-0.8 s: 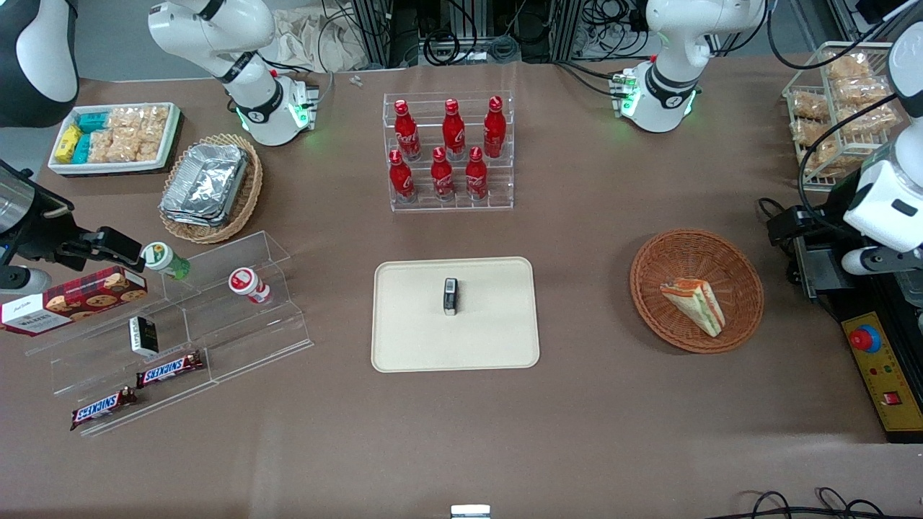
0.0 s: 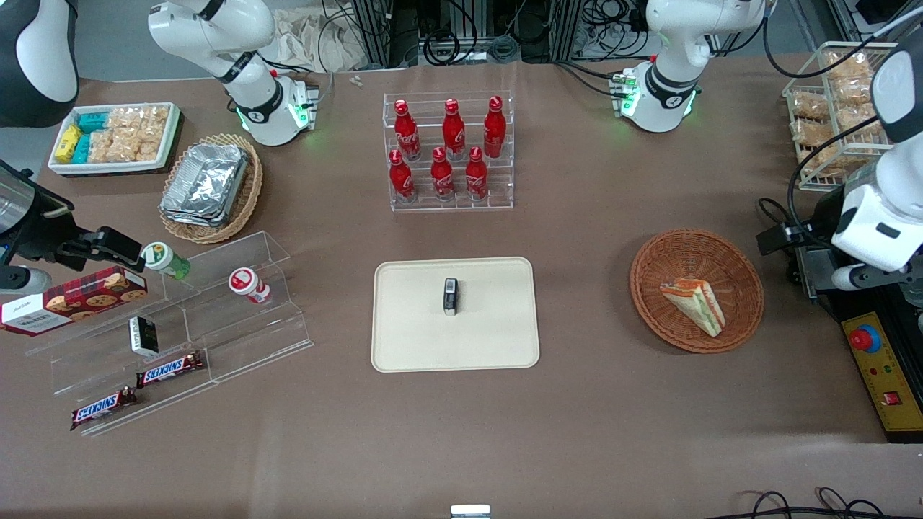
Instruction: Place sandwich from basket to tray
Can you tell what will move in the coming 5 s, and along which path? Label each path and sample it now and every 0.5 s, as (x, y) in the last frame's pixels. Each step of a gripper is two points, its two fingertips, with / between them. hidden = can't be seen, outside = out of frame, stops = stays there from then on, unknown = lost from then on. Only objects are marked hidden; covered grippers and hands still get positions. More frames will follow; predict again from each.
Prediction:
wrapped triangular sandwich: (697, 304) (697, 304) (697, 304) (697, 304) (695, 305) (695, 309) (712, 307) (728, 289) (679, 288) (595, 299) (515, 310)
gripper: (762, 252)/(816, 241) (720, 291)/(757, 267) (698, 298)/(725, 272) (686, 311)/(709, 285) (682, 316)/(702, 289) (696, 317)/(703, 305) (710, 315)/(713, 310) (743, 296)/(748, 290) (645, 263)/(652, 259) (511, 274)/(519, 273) (504, 302)/(510, 302)

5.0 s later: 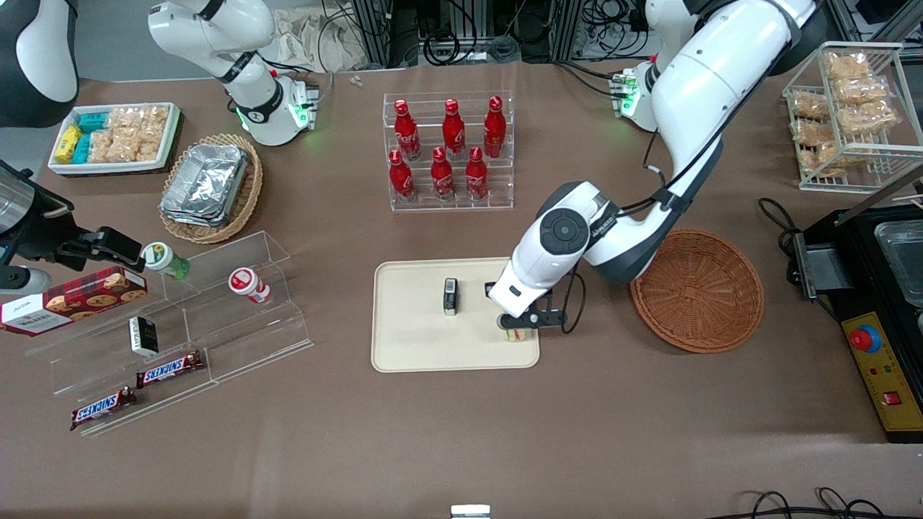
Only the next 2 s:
gripper: (504, 302)/(510, 301) (505, 304)/(512, 303) (495, 309)/(528, 306) (533, 306)/(578, 298) (619, 300)/(669, 292)

